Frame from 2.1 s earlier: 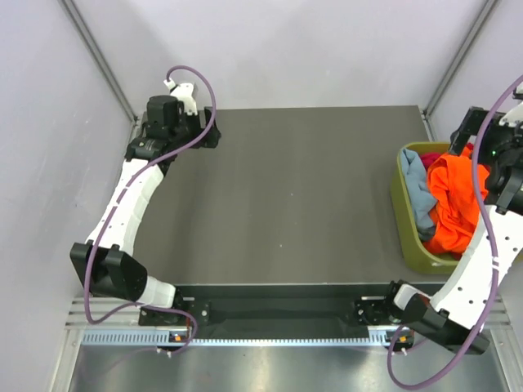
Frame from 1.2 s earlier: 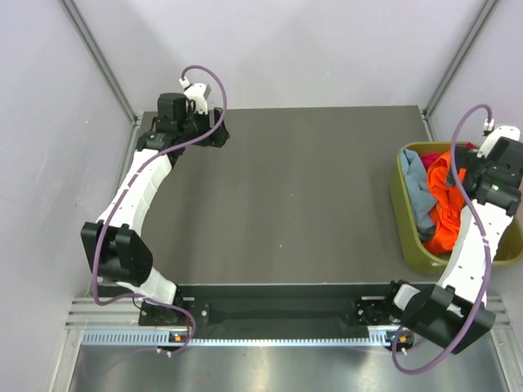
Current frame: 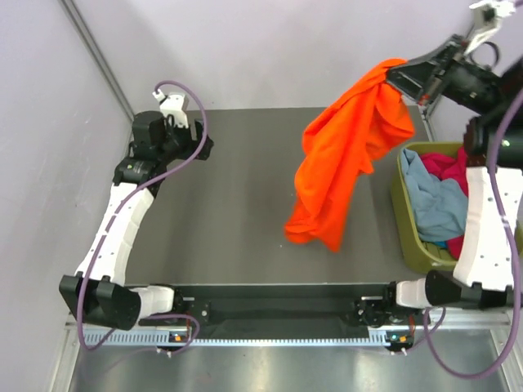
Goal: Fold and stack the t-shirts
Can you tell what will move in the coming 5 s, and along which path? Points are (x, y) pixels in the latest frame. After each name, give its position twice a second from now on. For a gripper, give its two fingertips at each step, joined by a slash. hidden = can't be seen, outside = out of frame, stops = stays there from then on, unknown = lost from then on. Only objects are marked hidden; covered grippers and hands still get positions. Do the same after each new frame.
orange t-shirt: (346, 151) (326, 136) (315, 171) (318, 172) (318, 173) (318, 174) (319, 174) (320, 173) (323, 171) (318, 164) (294, 151)
robot's left gripper: (189, 139)/(212, 142) (172, 140)/(196, 140) (167, 152)/(192, 151) (194, 165)/(217, 164) (229, 138)/(251, 139) (254, 151)/(275, 153) (273, 164)/(291, 166) (276, 187)/(291, 187) (291, 194)/(301, 193) (281, 185)/(281, 185) (216, 96)/(216, 96)
robot's right gripper: (380, 68)/(380, 68) (333, 80)/(333, 80) (321, 140)/(322, 140) (345, 131)/(374, 123) (328, 148)/(353, 136) (313, 143)/(336, 132) (311, 142)/(333, 131) (331, 139)/(342, 135) (340, 142)/(352, 138) (347, 135)/(361, 131) (342, 97)/(364, 88)

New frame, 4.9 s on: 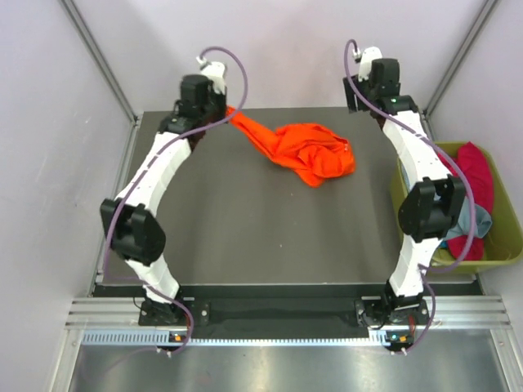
orange t-shirt: (302, 149) (273, 156) (271, 156) (271, 156) (273, 150) (279, 125) (285, 153) (287, 199) (285, 216) stops
robot's left gripper: (228, 110)/(228, 110) (215, 136)/(215, 136) (221, 155)/(221, 155) (225, 162)/(225, 162) (224, 162)/(224, 162) (184, 100)/(184, 100) (176, 102)/(176, 102) (182, 107)/(182, 107) (208, 162)/(223, 161) (198, 160)/(209, 158) (197, 178)/(207, 175)
robot's right gripper: (350, 102)/(372, 95) (300, 118)/(317, 106) (297, 125)/(312, 122) (295, 129)/(308, 128) (301, 133)/(301, 133) (327, 67)/(327, 67) (360, 109)/(361, 108) (360, 110)/(361, 110) (336, 153)/(336, 153) (332, 143)/(332, 142) (334, 146)/(334, 146)

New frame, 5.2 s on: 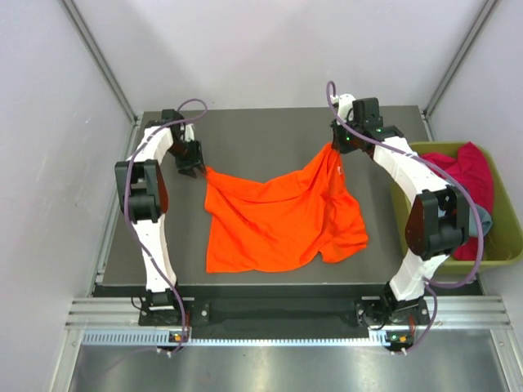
orange t-shirt: (284, 217) (284, 217) (284, 203) (280, 191) (276, 198) (276, 198) (276, 198) (276, 198) (276, 198) (289, 173) (307, 139)
robot's left gripper: (197, 176)/(206, 174) (201, 175)/(206, 173) (205, 164)/(205, 164) (199, 131)/(199, 131) (206, 150)/(206, 150) (207, 152)/(207, 152) (206, 154)/(206, 154) (208, 158)/(208, 158) (207, 157)/(207, 157) (203, 134)/(203, 134) (204, 101)/(204, 101)
robot's right gripper: (334, 146)/(334, 146) (334, 146)/(334, 146) (338, 139)/(338, 138) (338, 144)/(339, 143) (321, 191)/(331, 180) (320, 165)/(329, 159) (326, 155)/(335, 153) (323, 162)/(332, 160) (322, 165)/(323, 165) (332, 142)/(333, 142) (397, 48)/(397, 47)

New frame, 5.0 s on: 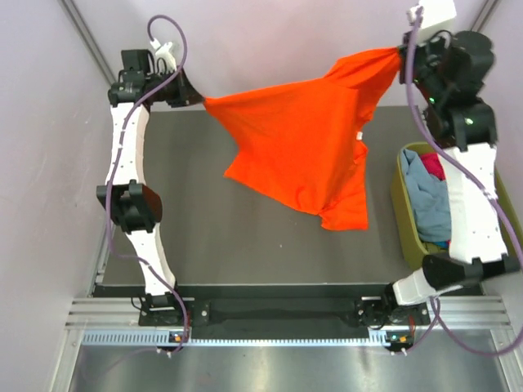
orange t-shirt: (308, 136) (314, 153) (318, 197) (291, 256) (289, 234) (290, 198) (291, 186) (286, 178) (284, 176) (284, 184) (284, 188)
robot's left gripper: (204, 99)/(204, 99) (174, 104)/(174, 104) (130, 121)/(130, 121) (194, 168)/(194, 168) (209, 168)/(209, 168) (213, 135)/(213, 135) (212, 140)/(212, 140) (209, 114)/(209, 114) (208, 123)/(208, 123) (203, 133)/(203, 133) (206, 146)/(206, 146)
robot's right gripper: (402, 47)/(402, 47) (447, 91)/(447, 91) outside (391, 147)/(392, 147) (351, 139)/(351, 139) (348, 97)/(349, 97) (347, 111)/(347, 111) (350, 100)/(350, 100) (354, 103)/(354, 102) (346, 127)/(347, 127) (346, 135)/(347, 135)

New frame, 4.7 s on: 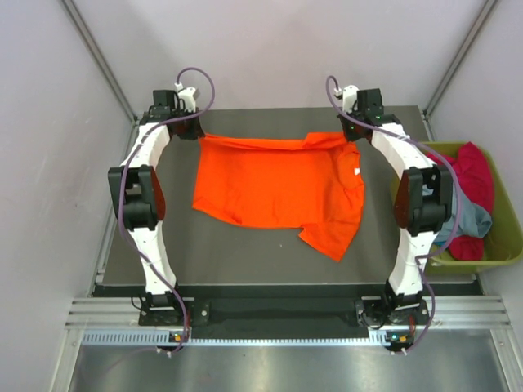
robot's left gripper: (204, 135)/(204, 135) (207, 150)/(207, 150) (205, 153)/(205, 153) (204, 158)/(204, 158) (205, 162)/(206, 162) (188, 145)/(203, 144) (226, 151)/(226, 150) (226, 162)/(226, 162) (226, 157)/(227, 157) stops
robot's right gripper: (345, 135)/(346, 135) (344, 143)/(344, 143) (339, 160)/(339, 160) (342, 159)/(342, 159) (343, 167)/(343, 167) (336, 150)/(354, 142) (320, 156)/(332, 151) (306, 170)/(317, 165) (326, 155)/(339, 150) (345, 165)/(354, 166) (341, 174)/(349, 176)

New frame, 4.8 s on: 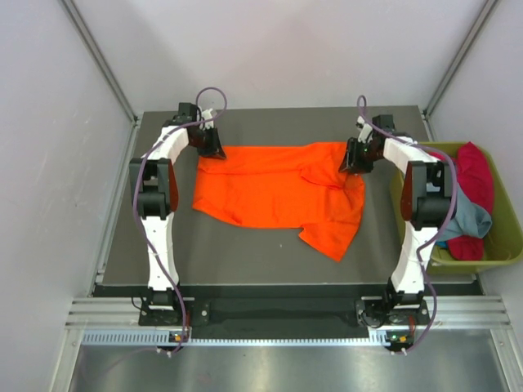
robot's left gripper: (224, 158)/(225, 157) (223, 159)/(224, 158) (223, 159)/(225, 159) (224, 160)/(225, 160) (224, 160)/(226, 160) (225, 160)/(226, 160) (224, 155)/(226, 155) (223, 157)/(226, 156) (225, 147)/(227, 147) (210, 133)/(219, 133) (197, 173)/(203, 175)
robot's right gripper: (340, 171)/(349, 173) (348, 174)/(350, 174) (348, 172)/(349, 172) (349, 174)/(350, 174) (353, 174)/(353, 174) (348, 177)/(361, 178) (343, 141)/(355, 143) (335, 155)/(347, 158) (330, 145)/(343, 148) (338, 135)/(354, 135) (346, 156)/(363, 152)

